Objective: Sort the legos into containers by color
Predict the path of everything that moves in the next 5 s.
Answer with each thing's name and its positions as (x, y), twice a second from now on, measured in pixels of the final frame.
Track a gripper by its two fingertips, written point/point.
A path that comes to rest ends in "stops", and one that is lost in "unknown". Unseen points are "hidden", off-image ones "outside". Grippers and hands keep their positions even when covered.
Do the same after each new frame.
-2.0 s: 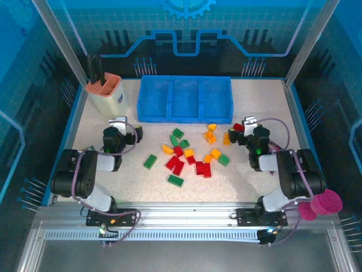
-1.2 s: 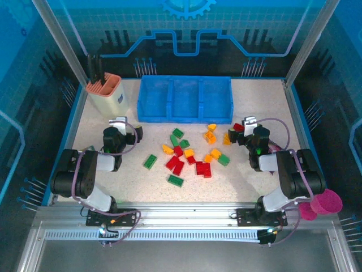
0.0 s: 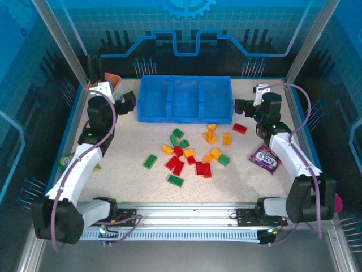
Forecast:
red rectangular lego brick: (240, 128) (240, 128) (240, 128) (240, 128) (239, 128) (245, 114) (228, 93) (213, 94) (210, 98) stops
robot's left gripper: (107, 96)/(128, 92) (107, 96)/(130, 94) (116, 106)/(138, 105) (118, 107)/(139, 108) (113, 105)/(135, 107) (106, 100)/(130, 104) (101, 95)/(126, 100) (99, 94)/(124, 99) (100, 96)/(124, 101) (100, 97)/(124, 102) (95, 98)/(121, 102)
robot's right gripper: (239, 101)/(260, 101) (229, 121)/(244, 118) (231, 128)/(240, 118) (235, 133)/(242, 123) (239, 132)/(241, 128) (244, 116)/(247, 112) (225, 95)/(227, 90) (214, 95)/(216, 90) (211, 99)/(211, 95) (211, 101)/(212, 91) (216, 98)/(225, 82)

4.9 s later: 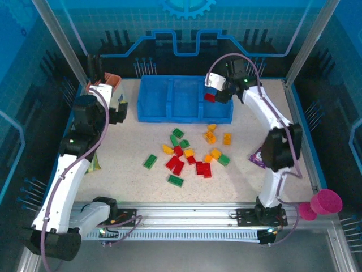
yellow stepped lego brick: (210, 137) (210, 137) (210, 137) (210, 137) (203, 125) (186, 96) (183, 97) stops
robot's left gripper: (95, 97)/(121, 102) (95, 99)/(121, 103) (94, 98)/(121, 103) (94, 98)/(120, 103) (94, 100)/(120, 105) (94, 102)/(120, 107) (98, 102)/(123, 106) (104, 101)/(129, 107) (127, 125)/(145, 138) (140, 139)/(155, 152) (146, 154)/(158, 164)
robot's right gripper: (216, 96)/(222, 80) (211, 131)/(228, 123) (205, 138)/(219, 132) (207, 139)/(214, 135) (203, 127)/(206, 123) (184, 87)/(184, 81) (185, 101)/(184, 95) (184, 105)/(183, 98) (181, 102)/(180, 90) (185, 88)/(189, 71) (194, 103)/(204, 87)

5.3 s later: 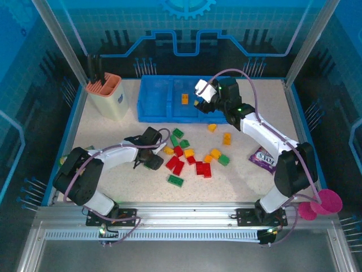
long green lego brick: (150, 162) (151, 162) hidden (153, 101) (152, 104) (153, 108) stops
robot's left gripper: (148, 156)/(157, 163) (152, 153)/(157, 157) (153, 86)/(159, 88) (149, 99)/(154, 100) (149, 103)/(157, 104) (147, 91)/(158, 92) (142, 81)/(155, 82) (137, 81)/(151, 83) (123, 88)/(140, 91) (112, 109)/(132, 113) (114, 113)/(133, 117)
robot's right gripper: (197, 101)/(208, 85) (202, 107)/(213, 91) (210, 126)/(222, 113) (211, 130)/(224, 118) (211, 135)/(225, 123) (214, 153)/(228, 143) (217, 161)/(229, 152) (218, 165)/(225, 160) (211, 138)/(216, 134) (162, 102)/(165, 97) (151, 110)/(152, 105)

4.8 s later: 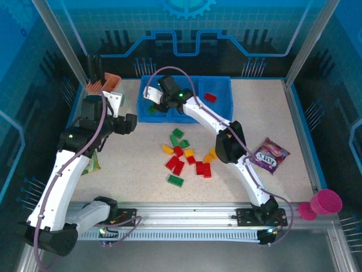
robot's right gripper: (154, 106)/(156, 101) (151, 111)/(152, 104) (151, 116)/(154, 100) (150, 118)/(158, 97) (157, 151)/(165, 138) (162, 152)/(169, 142) (163, 153)/(169, 145) (167, 153)/(171, 146) (170, 153)/(172, 149) (184, 118)/(186, 116) (186, 106)/(188, 104)

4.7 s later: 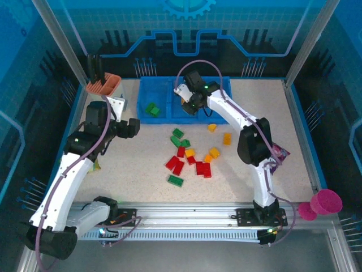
robot's right gripper: (188, 110)/(190, 107) (184, 105)/(186, 102) (183, 109)/(189, 102) (198, 120)/(208, 114) (206, 132)/(218, 130) (205, 131)/(216, 129) (206, 131)/(218, 129) (207, 130)/(213, 129) (206, 132)/(211, 131) (182, 103)/(187, 101) (176, 101)/(180, 98)

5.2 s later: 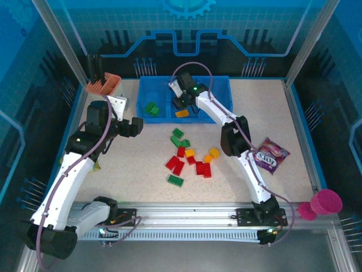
robot's right gripper: (177, 105)/(181, 101) (175, 105)/(183, 100) (194, 104)/(203, 100) (229, 133)/(241, 133) (226, 134)/(236, 137) (224, 138)/(234, 140) (224, 139)/(231, 140) (216, 128)/(222, 127) (195, 92)/(200, 90) (176, 102)/(181, 99) (177, 108)/(183, 103)

